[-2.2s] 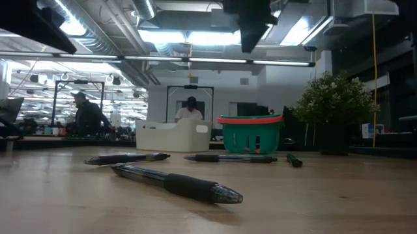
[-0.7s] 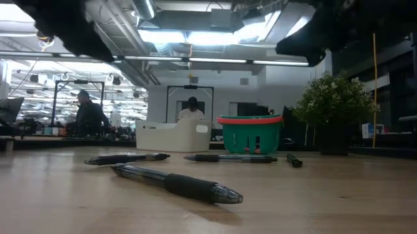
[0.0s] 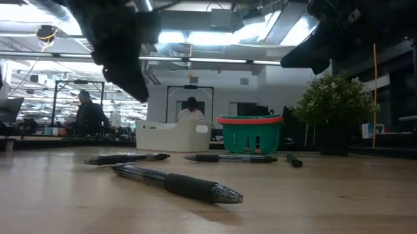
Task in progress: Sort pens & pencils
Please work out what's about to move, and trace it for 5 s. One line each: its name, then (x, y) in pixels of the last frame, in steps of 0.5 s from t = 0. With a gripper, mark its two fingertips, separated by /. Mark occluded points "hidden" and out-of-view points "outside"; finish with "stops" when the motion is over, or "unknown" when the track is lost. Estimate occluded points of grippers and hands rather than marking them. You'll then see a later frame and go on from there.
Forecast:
black pen: (127, 159) (127, 159) (127, 159) (127, 159) (132, 159) (137, 158) (146, 101) (154, 98) (162, 95) (171, 92) (171, 102)
robot's left gripper: (145, 102)/(146, 100) (133, 132)/(136, 131) (130, 139)/(134, 137) (128, 168)/(131, 170) (127, 172)/(127, 175) (133, 162)/(133, 162) (155, 101)/(155, 102) (156, 67)/(157, 67) (160, 73)/(161, 73) (165, 94)/(165, 94) (165, 104)/(165, 105)
robot's right gripper: (283, 61)/(281, 64) (287, 71)/(285, 73) (290, 86)/(288, 88) (290, 92)/(288, 93) (299, 87)/(296, 89) (308, 84)/(304, 87) (316, 81)/(312, 84) (326, 77)/(320, 81) stops

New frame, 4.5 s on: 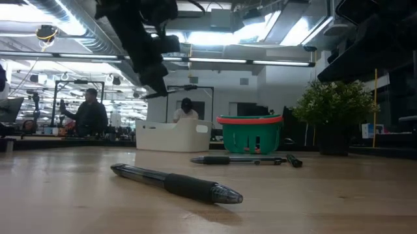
black pen: (171, 92) (171, 102) (172, 113) hidden hidden hidden hidden hidden hidden hidden hidden
robot's left gripper: (165, 94)/(165, 94) (165, 104)/(165, 105) (170, 108)/(170, 108) (173, 124)/(173, 124) (165, 134)/(165, 134) (171, 120)/(172, 121) (177, 104)/(178, 104) (194, 79)/(193, 77) (167, 50)/(161, 43) (155, 38)/(143, 29) (170, 90)/(156, 88)
robot's right gripper: (324, 76)/(320, 79) (324, 76)/(320, 79) (323, 76)/(318, 79) (321, 76)/(317, 79) (321, 76)/(317, 79) (321, 76)/(317, 79) (322, 76)/(318, 80) (367, 61)/(359, 66) (392, 20)/(380, 28) (383, 18)/(373, 27) (371, 25)/(362, 33)

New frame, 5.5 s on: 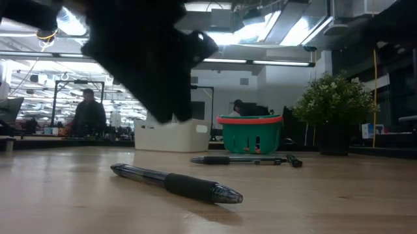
black pen: (177, 184) (177, 184) (177, 184) (177, 184) (177, 184) (174, 182) (182, 142) (155, 67) (143, 56) (142, 66) (159, 79)
robot's left gripper: (186, 121)/(170, 122) (179, 145)/(159, 150) (172, 143)/(146, 149) (179, 183)/(157, 194) (170, 203)/(151, 211) (157, 218)/(154, 220) (171, 173)/(168, 174) (165, 69)/(162, 69) (142, 20)/(139, 19) (149, 67)/(148, 66) (166, 76)/(166, 76)
robot's right gripper: (373, 25)/(364, 33) (373, 24)/(364, 33) (372, 4)/(362, 15) (378, 3)/(366, 15) (377, 3)/(366, 14) (377, 3)/(366, 14) (377, 3)/(366, 14) (389, 2)/(376, 15) (389, 16)/(376, 28) (386, 16)/(373, 28) (359, 26)/(351, 34)

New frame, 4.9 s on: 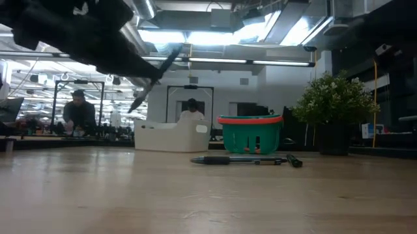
black pen: (156, 78) (167, 84) (169, 86) (169, 93) (169, 100) (169, 106) hidden hidden hidden hidden hidden
robot's left gripper: (162, 75)/(162, 75) (170, 83)/(171, 84) (172, 84)/(173, 84) (171, 97)/(171, 97) (173, 108)/(173, 108) (173, 112)/(173, 112) (178, 133)/(178, 133) (173, 133)/(173, 135) (174, 119)/(172, 121) (183, 102)/(181, 103) (204, 84)/(202, 81)
robot's right gripper: (367, 23)/(357, 32) (320, 44)/(316, 50) (296, 59)/(295, 61) (286, 65)/(285, 67) (286, 66)/(285, 67) (286, 66)/(285, 67) (286, 66)/(285, 67) (286, 67)/(286, 69) (286, 68)/(285, 69) (287, 71)/(286, 72) (290, 72)/(288, 74)

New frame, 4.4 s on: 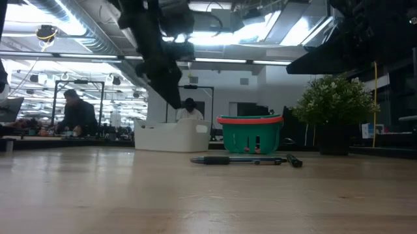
black pen: (238, 161) (238, 161) (238, 161) (238, 161) (238, 161) (238, 161) (241, 161) (242, 161) (228, 153) (212, 128) (194, 109)
robot's left gripper: (179, 107)/(177, 107) (199, 87)/(197, 85) (215, 113)/(213, 111) (222, 118)/(221, 116) (224, 133)/(224, 132) (232, 161)/(231, 163) (224, 180)/(223, 184) (223, 181)/(222, 182) (220, 146)/(219, 147) (207, 119)/(206, 119) (189, 79)/(188, 79)

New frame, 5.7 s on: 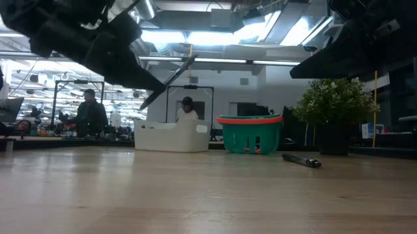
black pen: (168, 83) (171, 77) (165, 85) (161, 97) (163, 112) (164, 127) hidden hidden hidden hidden hidden
robot's left gripper: (165, 89)/(165, 88) (169, 82)/(169, 82) (164, 89)/(164, 89) (159, 95)/(160, 95) (162, 103)/(162, 103) (166, 128)/(166, 128) (171, 130)/(171, 131) (172, 122)/(172, 124) (176, 58)/(177, 56) (155, 29)/(152, 22) (115, 48)/(107, 43)
robot's right gripper: (292, 73)/(290, 75) (292, 73)/(290, 75) (292, 73)/(290, 75) (291, 74)/(289, 75) (281, 79)/(280, 80) (278, 82)/(277, 83) (279, 83)/(277, 84) (281, 83)/(279, 85) (282, 85)/(280, 87) (277, 75)/(277, 80) (273, 74)/(275, 77)

